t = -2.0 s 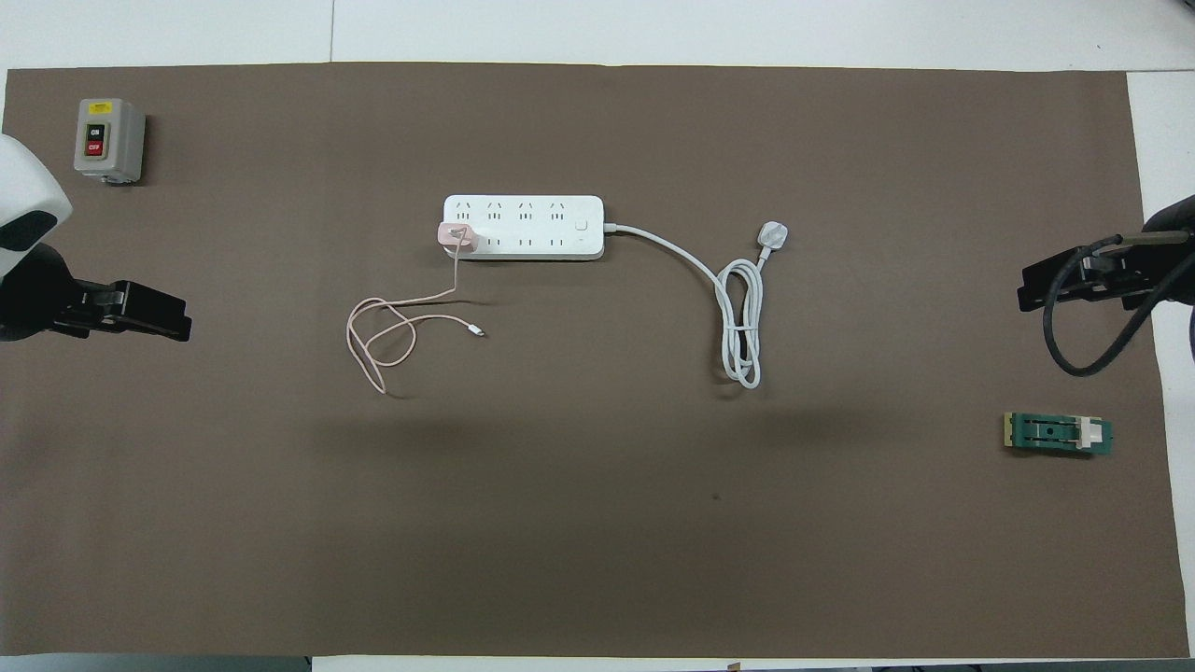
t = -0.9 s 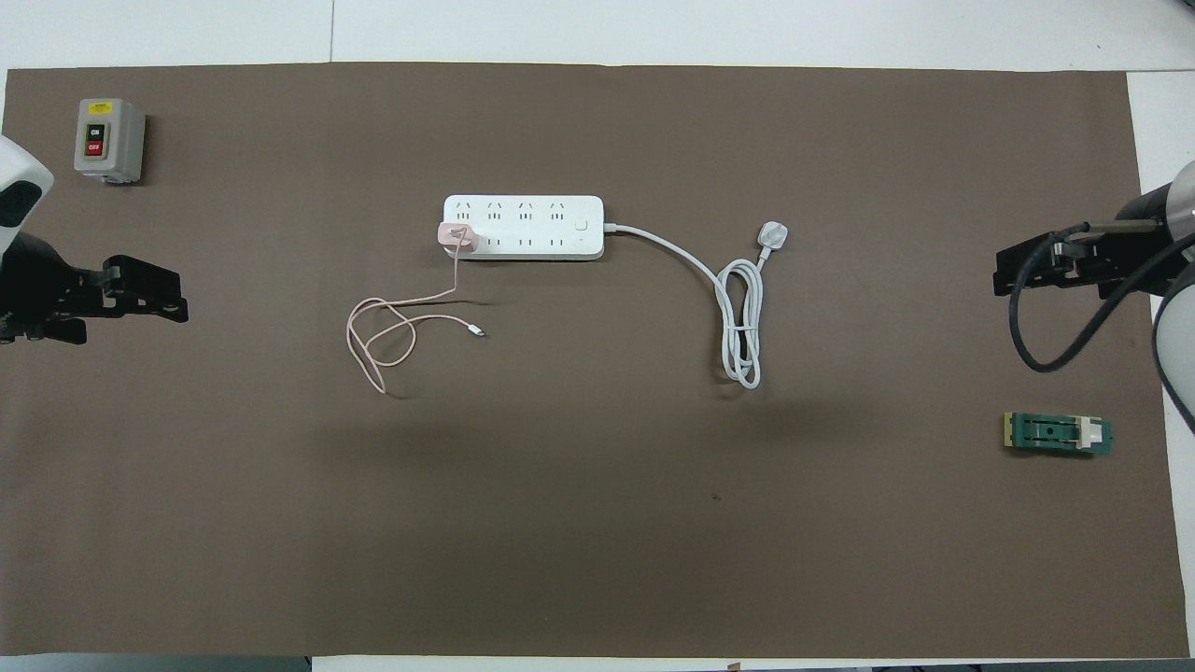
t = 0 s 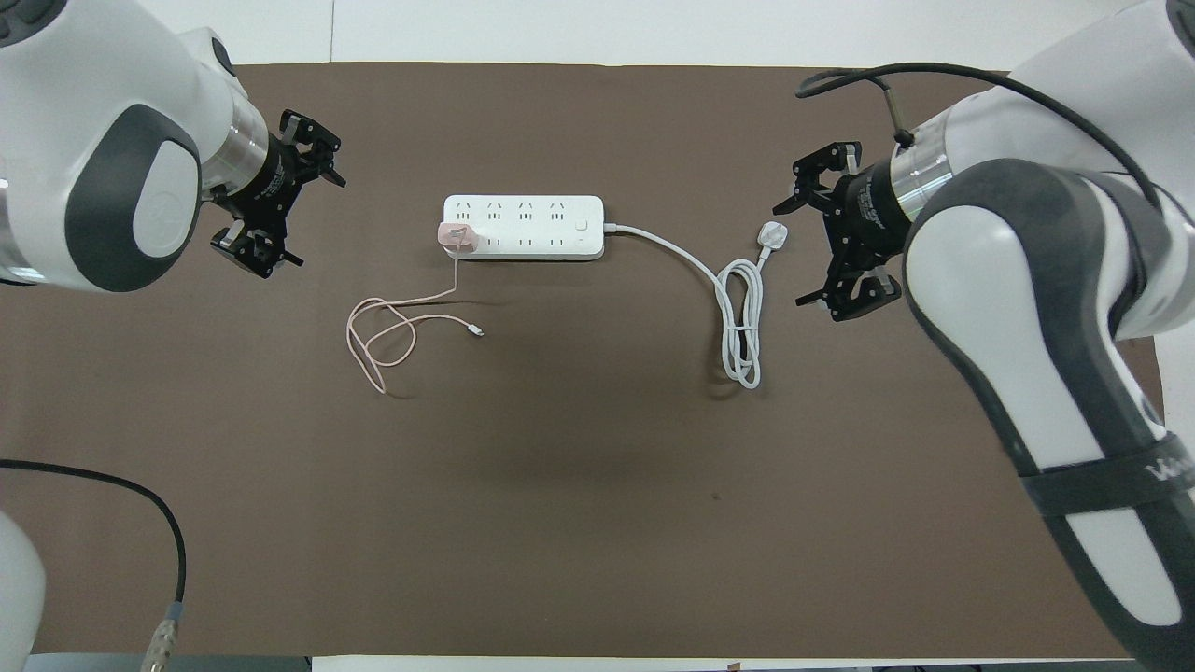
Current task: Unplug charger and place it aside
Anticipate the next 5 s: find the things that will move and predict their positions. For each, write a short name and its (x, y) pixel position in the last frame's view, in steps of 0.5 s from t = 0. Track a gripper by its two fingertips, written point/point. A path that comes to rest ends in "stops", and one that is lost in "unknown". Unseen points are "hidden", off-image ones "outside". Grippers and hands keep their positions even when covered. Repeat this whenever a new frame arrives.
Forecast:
robot's left gripper: (331, 183)/(292, 256) (404, 162)/(385, 231) (438, 162)/(429, 231) (448, 188)/(440, 254) (459, 201)/(452, 266) (461, 213)/(454, 271) (462, 226)/(456, 266) stops
robot's right gripper: (813, 298)/(788, 215) (677, 281)/(685, 208) (642, 260)/(640, 190) (611, 251)/(606, 185) (595, 247)/(591, 183) (581, 264)/(576, 202) (569, 272)/(564, 210) (582, 266)/(574, 203) (598, 258)/(591, 196) stops

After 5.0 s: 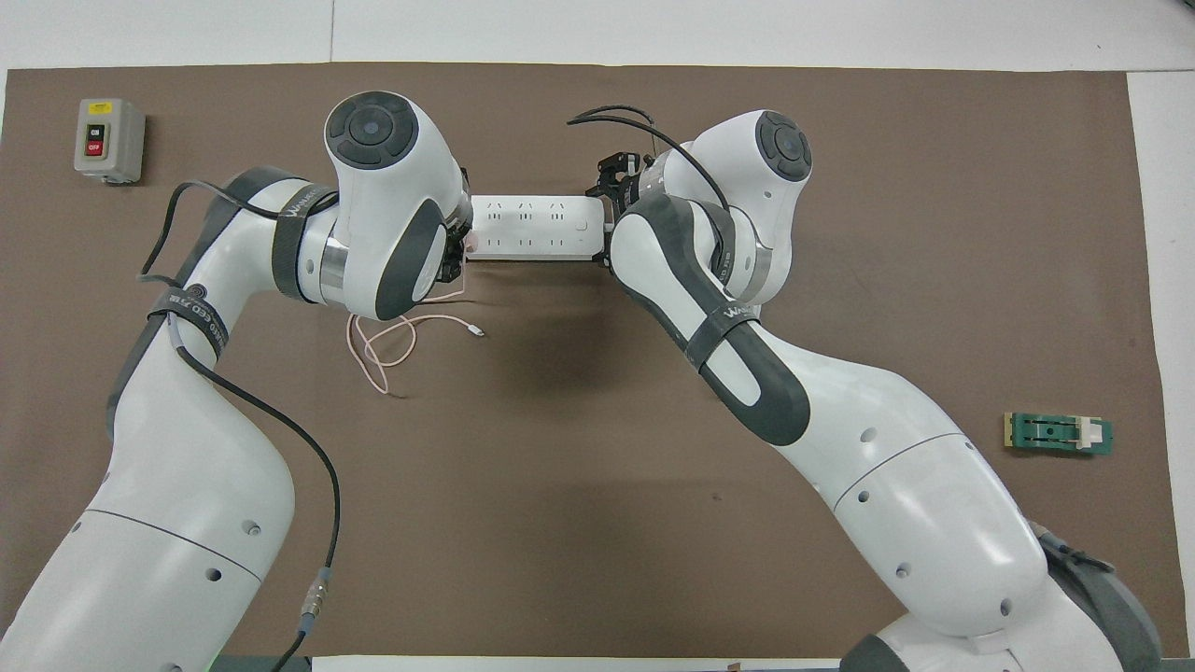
pink charger with cable: (454, 235) (456, 237) (433, 231) (359, 225) (257, 275) (178, 326) (199, 365) (222, 384) (213, 383) stops
robot's left gripper: (462, 226)/(458, 257) (458, 225)/(455, 248) (435, 221)/(432, 244) (360, 206)/(348, 231) (263, 227)/(239, 243) (179, 322)/(152, 327) (210, 369)/(186, 372) (224, 377)/(188, 381) (166, 378)/(96, 388) (84, 344)/(3, 363) (95, 348)/(3, 368)
robot's right gripper: (597, 254)/(591, 197) (597, 254)/(591, 197) (597, 254)/(591, 197) (589, 256)/(581, 194) (596, 242)/(589, 174) (641, 224)/(628, 150) (790, 229)/(731, 171) (981, 237)/(890, 212) (1073, 307)/(974, 296) (1060, 291)/(966, 280) (1028, 295)/(931, 291)

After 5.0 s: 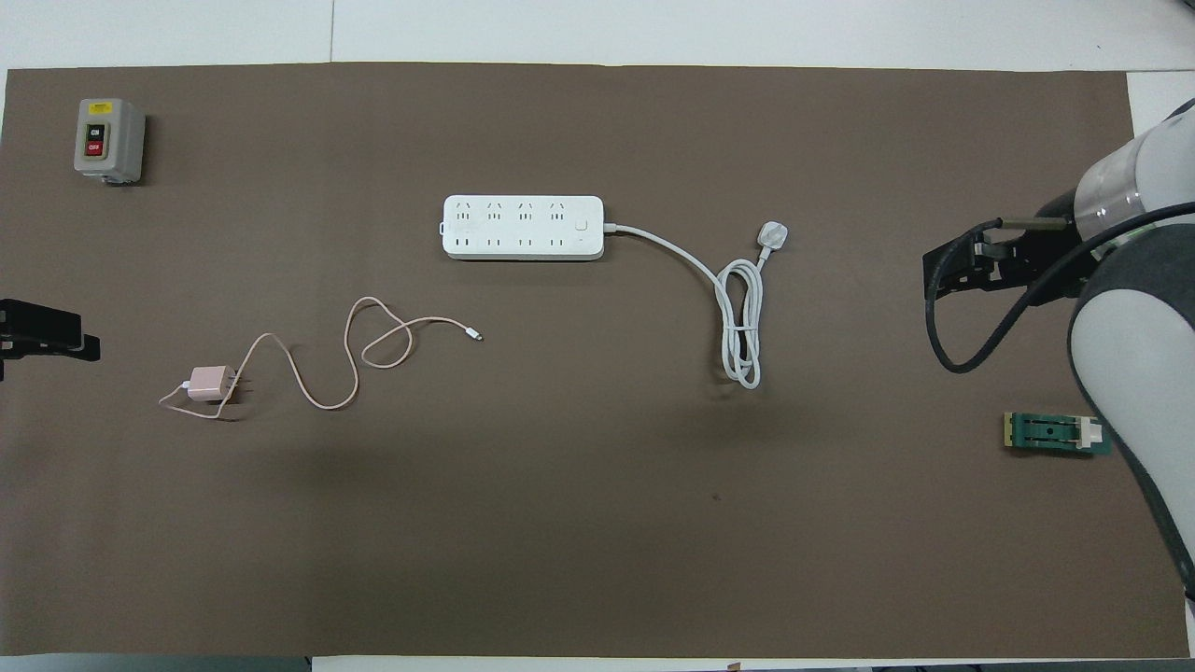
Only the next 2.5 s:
robot's left gripper: (88, 349)/outside (98, 328)/(1, 343) (125, 311)/(28, 323) (143, 316)/(47, 315) (141, 305)/(46, 304) (142, 299)/(47, 299)
robot's right gripper: (1029, 293)/(933, 288) (1053, 297)/(955, 290) (1069, 297)/(971, 287) (1087, 275)/(990, 272) (1115, 265)/(1021, 269) (1125, 263)/(1029, 267)

